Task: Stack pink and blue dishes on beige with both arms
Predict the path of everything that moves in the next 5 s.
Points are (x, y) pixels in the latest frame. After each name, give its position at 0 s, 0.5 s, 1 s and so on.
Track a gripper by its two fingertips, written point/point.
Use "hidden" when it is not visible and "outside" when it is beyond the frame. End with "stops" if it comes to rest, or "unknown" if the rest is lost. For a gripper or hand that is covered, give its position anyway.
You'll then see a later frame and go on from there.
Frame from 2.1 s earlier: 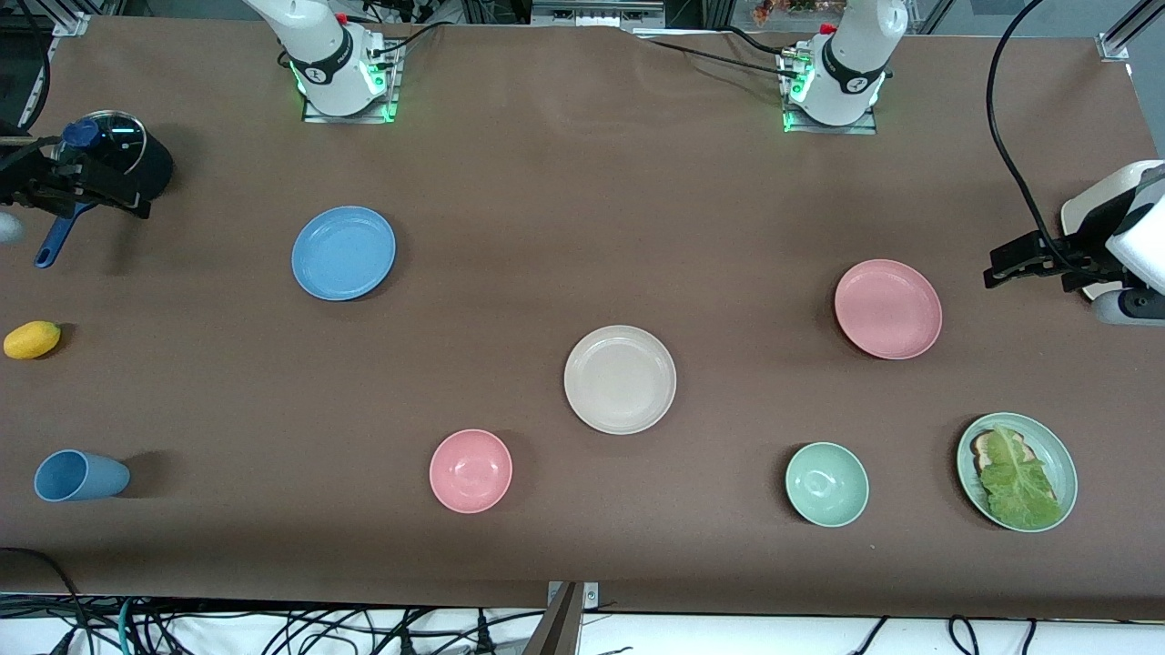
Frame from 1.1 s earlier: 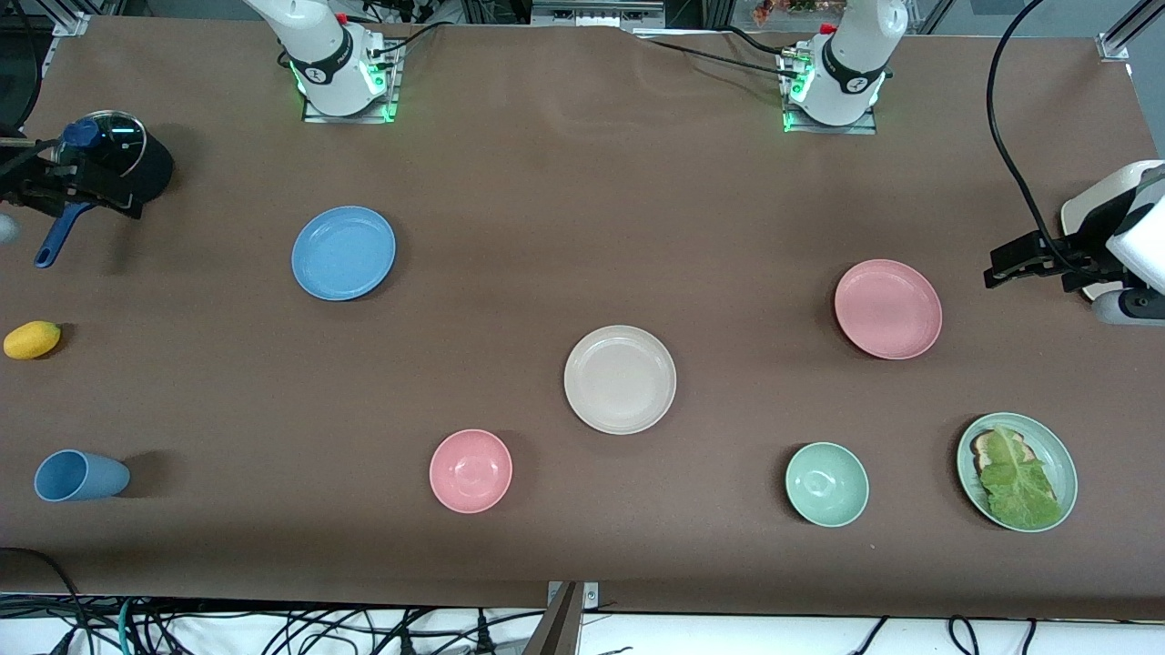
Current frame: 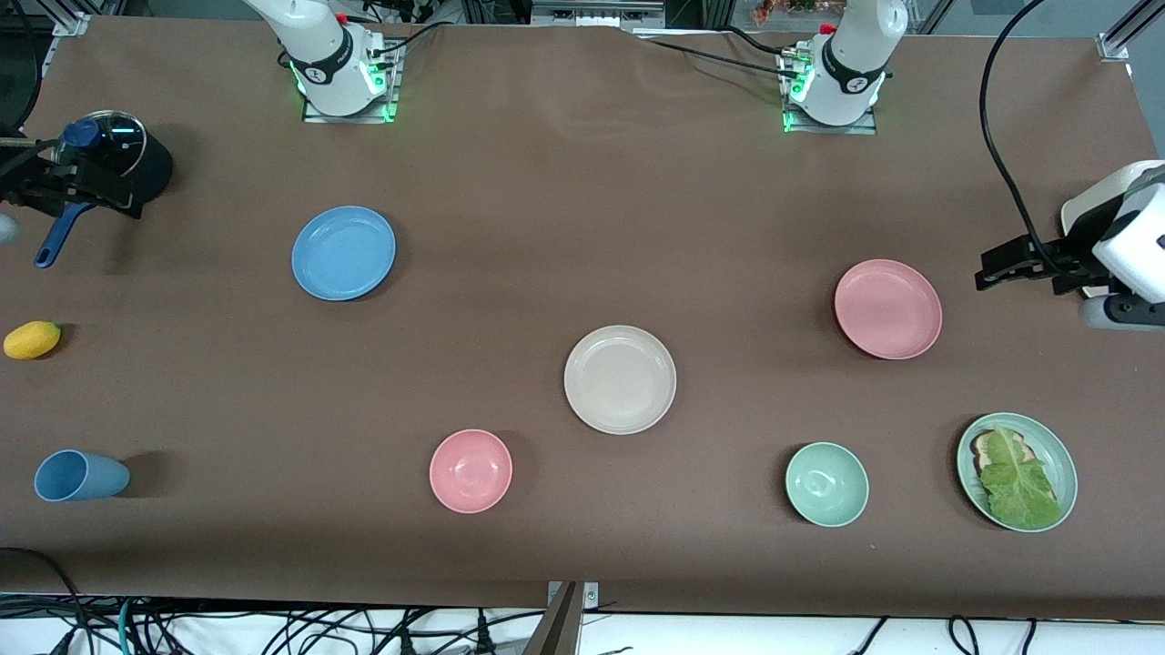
robot's left gripper: (979, 282)/(1050, 286) (965, 325)/(1017, 323) (938, 342)/(987, 341) (959, 357)/(1005, 365) (966, 349)/(1008, 359) (954, 340)/(990, 348) (941, 327)/(972, 332) (925, 325)/(955, 330) (920, 321)/(946, 326) (926, 323)/(932, 324) (930, 322)/(931, 323)

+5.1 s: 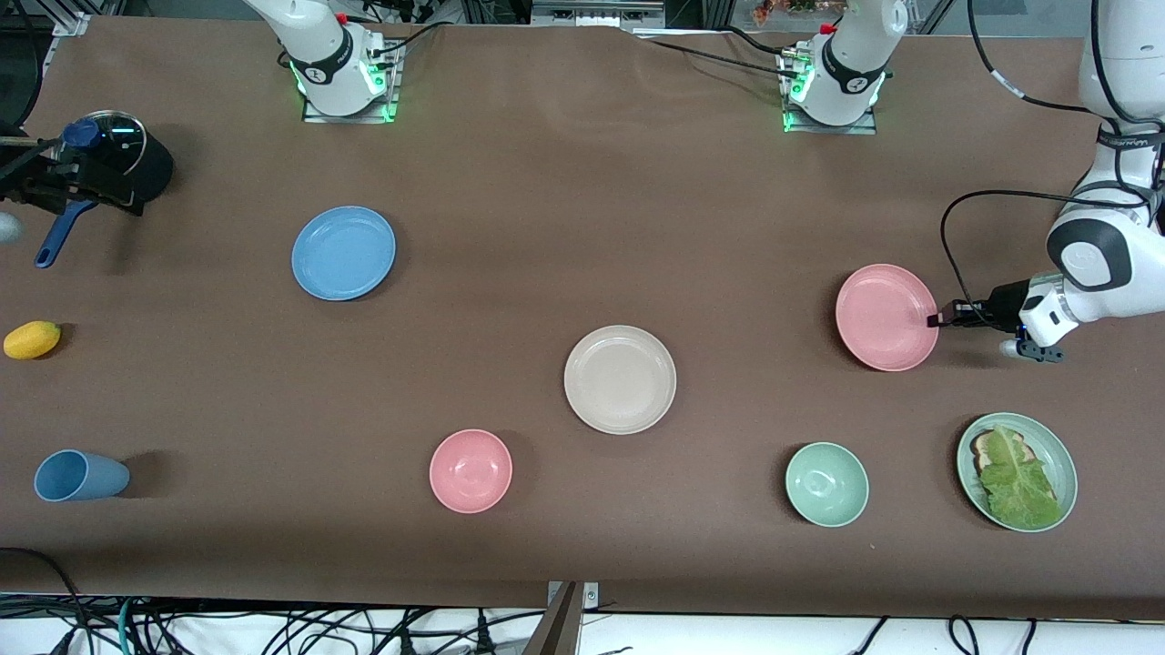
pink plate: (888, 317) (904, 317) (872, 325) (801, 340) (731, 355) (669, 360) (633, 361) (620, 365) (617, 369) stops
robot's left gripper: (931, 323)/(932, 323) (956, 326)/(958, 326) (940, 331)/(942, 331) (852, 338)/(854, 338) (779, 348)/(781, 348) (718, 343)/(720, 343) (682, 345)/(685, 344) (670, 346)/(672, 346) (664, 349)/(666, 348) (669, 354)/(671, 353) (662, 359)/(685, 353)

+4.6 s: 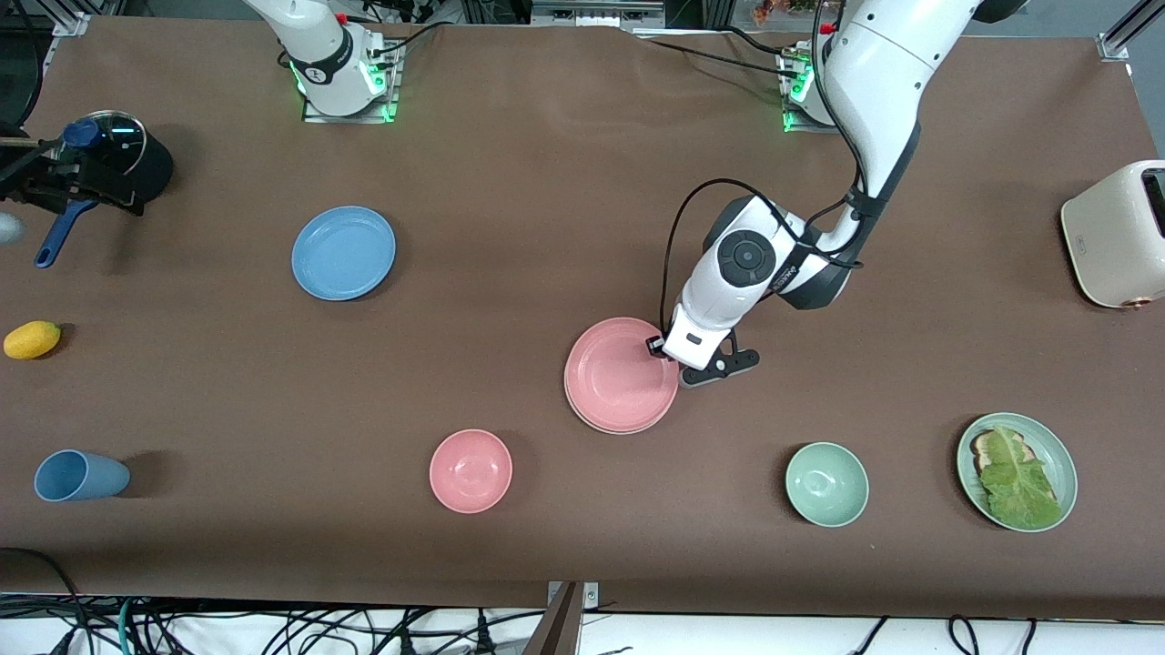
robot's left gripper: (668, 354)/(672, 353) (663, 360)/(686, 354) (674, 370)/(713, 361) (706, 380)/(758, 377) (770, 396)/(825, 401) (853, 407)/(910, 418) (903, 410)/(961, 421) (926, 400)/(986, 409) (952, 352)/(1017, 363) (957, 306)/(1027, 309) (982, 258)/(1053, 262)
robot's right gripper: (67, 208)/(139, 210) (67, 208)/(139, 210) (73, 203)/(144, 205) (125, 220)/(188, 222) (187, 251)/(241, 254) (223, 249)/(267, 255) (246, 260)/(282, 260) (267, 265)/(298, 262) (278, 264)/(306, 261) (297, 262)/(304, 261) (301, 263)/(302, 263)

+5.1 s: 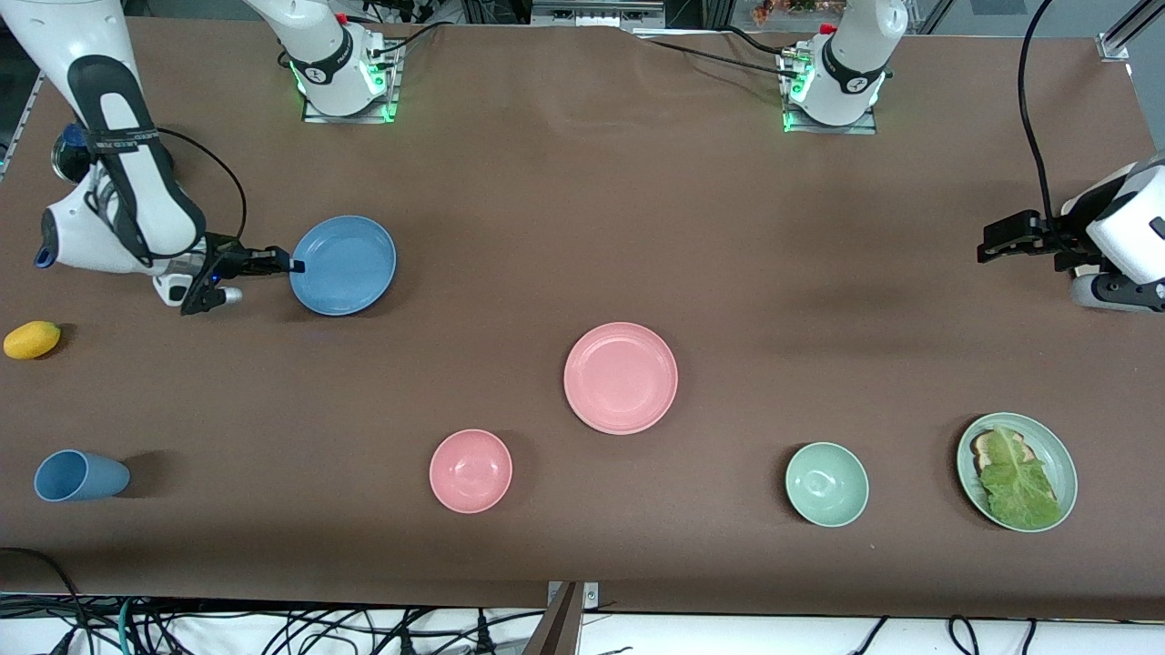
blue plate: (342, 266) (374, 294) (432, 328) (545, 372) (607, 377) (618, 378) stops
robot's left gripper: (982, 254)/(1053, 262) (982, 225)/(1054, 236) (995, 196)/(1072, 209) (995, 181)/(1069, 191) (985, 180)/(1058, 185) stops
robot's right gripper: (299, 268)/(301, 267) (290, 299)/(292, 298) (379, 317)/(381, 317) (491, 355)/(493, 356) (560, 356)/(562, 357) (569, 358)/(573, 359) (515, 360)/(549, 368) (347, 335)/(400, 349) (169, 297)/(232, 296) (121, 266)/(191, 266) (109, 256)/(179, 259)

